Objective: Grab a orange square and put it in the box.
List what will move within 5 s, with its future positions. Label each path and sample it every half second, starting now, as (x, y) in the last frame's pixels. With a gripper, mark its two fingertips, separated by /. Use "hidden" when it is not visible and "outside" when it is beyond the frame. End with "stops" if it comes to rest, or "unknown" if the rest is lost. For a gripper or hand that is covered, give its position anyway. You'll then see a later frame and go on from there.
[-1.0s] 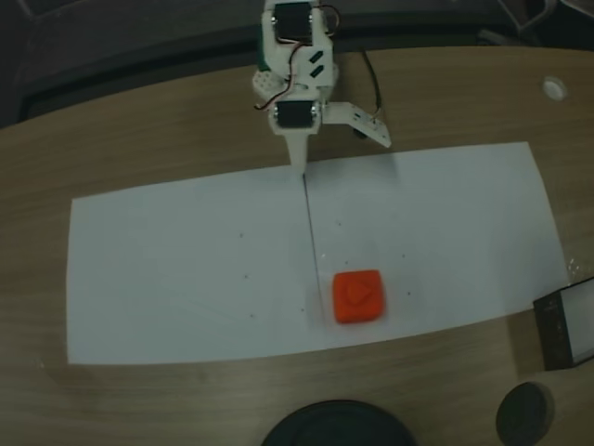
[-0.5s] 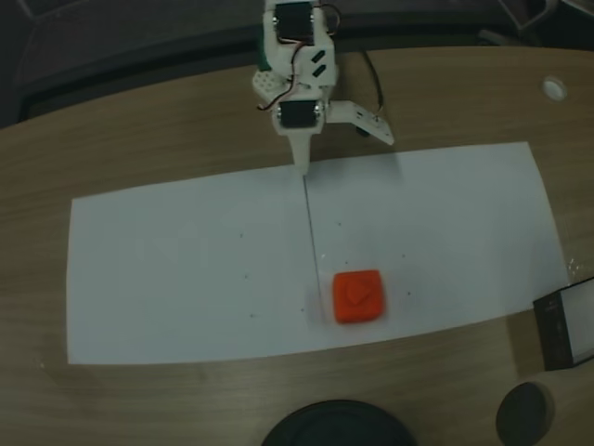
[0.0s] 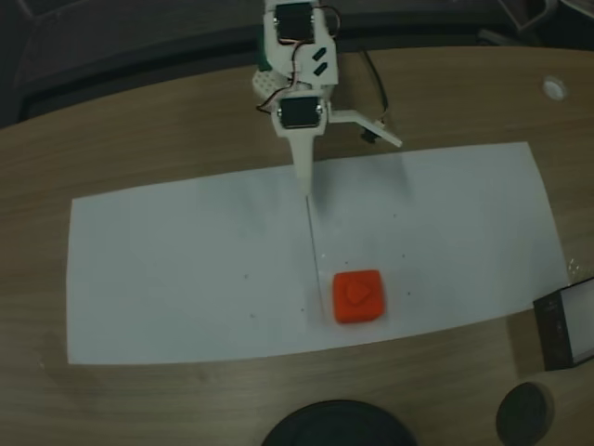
orange square block: (358, 296) (358, 296) (358, 296) (358, 296) (358, 296) (384, 289) (423, 278) hidden hidden hidden hidden
gripper: (308, 190)/(307, 194) (359, 178)/(370, 189) (377, 191)/(399, 233) (354, 255)/(363, 316) (361, 262)/(375, 321) (366, 284)/(377, 309) (514, 232)/(543, 245) outside outside outside outside

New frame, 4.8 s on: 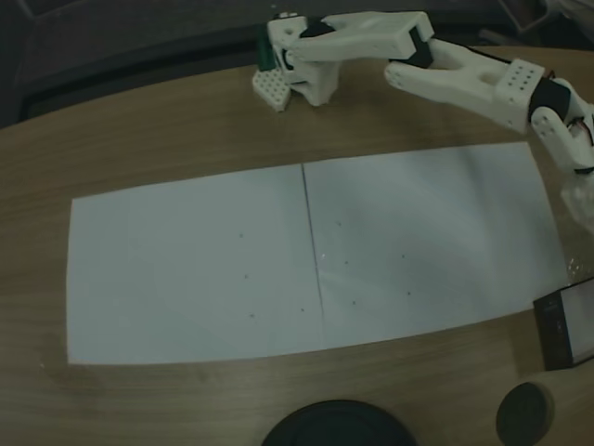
gripper: outside outside outside outside (587, 181)/(587, 181) outside outside outside outside outside (322, 181)/(322, 181)

